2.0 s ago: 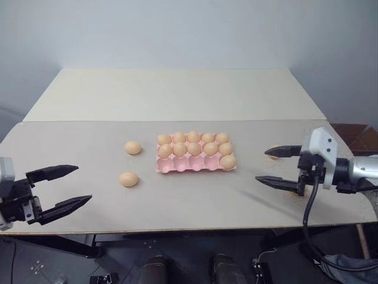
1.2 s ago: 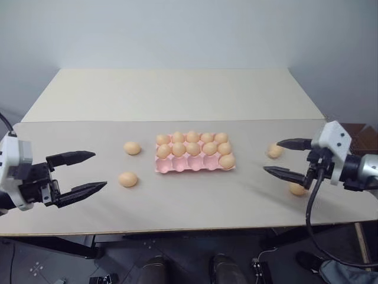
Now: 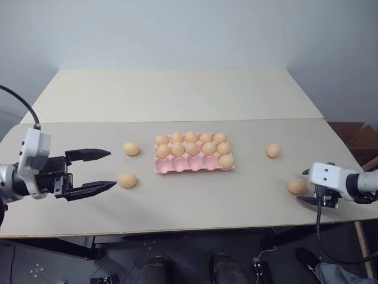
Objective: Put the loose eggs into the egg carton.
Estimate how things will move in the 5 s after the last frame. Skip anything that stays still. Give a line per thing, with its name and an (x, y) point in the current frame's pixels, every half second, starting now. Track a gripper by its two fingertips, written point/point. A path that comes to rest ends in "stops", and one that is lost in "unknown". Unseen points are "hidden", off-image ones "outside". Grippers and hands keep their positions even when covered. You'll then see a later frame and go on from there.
brown egg: (297, 186) (295, 185) (234, 151) (208, 153) (210, 161) (208, 161) (207, 160) (210, 161) (204, 160) stops
brown egg: (273, 150) (271, 150) hidden hidden hidden hidden (270, 149) (272, 150) (272, 150) hidden (203, 147)
left gripper: (111, 153)/(117, 182) (109, 157)/(114, 187) (106, 137)/(114, 166) (105, 129)/(115, 156) (106, 133)/(114, 159) (105, 141)/(114, 169) (105, 150)/(113, 179) (108, 150)/(116, 177) (108, 153)/(115, 181) (107, 153)/(115, 180) (94, 143)/(102, 172)
right gripper: (302, 173)/(296, 197) (295, 178)/(291, 192) (234, 144)/(229, 160) (209, 146)/(203, 159) (220, 136)/(210, 159) (251, 136)/(237, 156) (282, 136)/(263, 153) (274, 135)/(260, 140) (275, 141)/(263, 145) (276, 136)/(265, 139) (210, 137)/(200, 146)

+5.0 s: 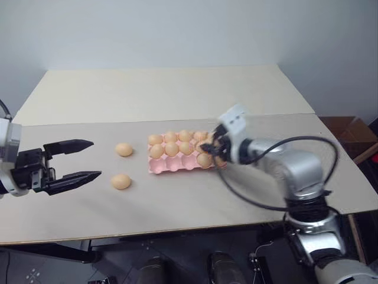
brown egg: (204, 160) hidden (206, 160) (208, 161) (210, 161) (211, 161) (213, 161) (212, 161) (211, 161) (209, 160) (212, 161)
brown egg: (203, 147) (191, 153) (190, 161) (193, 161) (195, 161) (196, 162) (197, 162) (196, 162) (195, 161) (193, 161) (197, 162)
brown egg: (121, 182) (121, 182) (122, 181) (125, 180) (128, 179) (129, 178) (134, 168) (168, 156) (179, 162) (177, 162) (181, 162)
brown egg: (124, 149) (124, 149) (125, 149) (128, 148) (132, 147) (133, 147) (134, 146) (133, 147) (132, 147) (130, 148) (134, 147)
left gripper: (94, 143)/(102, 172) (97, 143)/(105, 172) (98, 144)/(106, 173) (104, 150)/(112, 177) (111, 155)/(119, 180) (127, 163)/(133, 184) (136, 160)/(143, 174) (171, 149)/(177, 162) (167, 140)/(176, 161) (108, 144)/(119, 168) (93, 158)/(107, 180)
right gripper: (210, 137)/(200, 146) (191, 142)/(183, 152) (193, 141)/(180, 154) (221, 146)/(209, 164) (250, 151)/(239, 174) (262, 150)/(251, 176) (265, 149)/(252, 174) (267, 150)/(254, 175) (269, 150)/(255, 174) (267, 151)/(253, 175) (264, 151)/(252, 175)

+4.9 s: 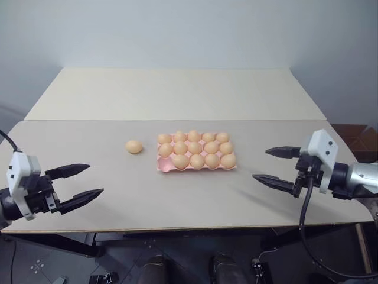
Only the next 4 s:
brown egg: (134, 147) (134, 147) (134, 146) (136, 146) (150, 154) (164, 161) (164, 163) stops
left gripper: (90, 166)/(104, 189) (106, 135)/(123, 151) (126, 133)/(141, 146) (132, 140)/(143, 150) (149, 146)/(157, 159) (167, 153)/(171, 169) (152, 152)/(158, 174) (124, 156)/(133, 180) (96, 160)/(109, 185)

